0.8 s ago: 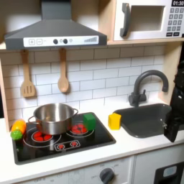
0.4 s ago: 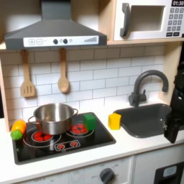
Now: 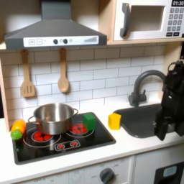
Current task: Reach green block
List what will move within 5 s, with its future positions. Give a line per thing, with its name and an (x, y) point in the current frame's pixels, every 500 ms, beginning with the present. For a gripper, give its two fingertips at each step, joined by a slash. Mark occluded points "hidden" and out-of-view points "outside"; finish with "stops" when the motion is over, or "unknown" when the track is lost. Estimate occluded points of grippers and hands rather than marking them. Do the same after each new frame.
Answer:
gripper: (159, 136)/(176, 132) (143, 131)/(159, 127) (125, 127)/(140, 123) (114, 121)/(129, 117) (103, 116)/(117, 113) (93, 113)/(106, 110) (88, 113)/(101, 110) (84, 113)/(97, 111) (85, 114)/(98, 111) (84, 114)/(97, 112) (84, 117)/(97, 114)

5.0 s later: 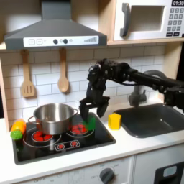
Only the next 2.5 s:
gripper: (84, 117)/(97, 114) (82, 118)/(95, 115) (82, 119)/(95, 116) (81, 121)/(94, 118) (81, 123)/(93, 121) (81, 126)/(94, 123)

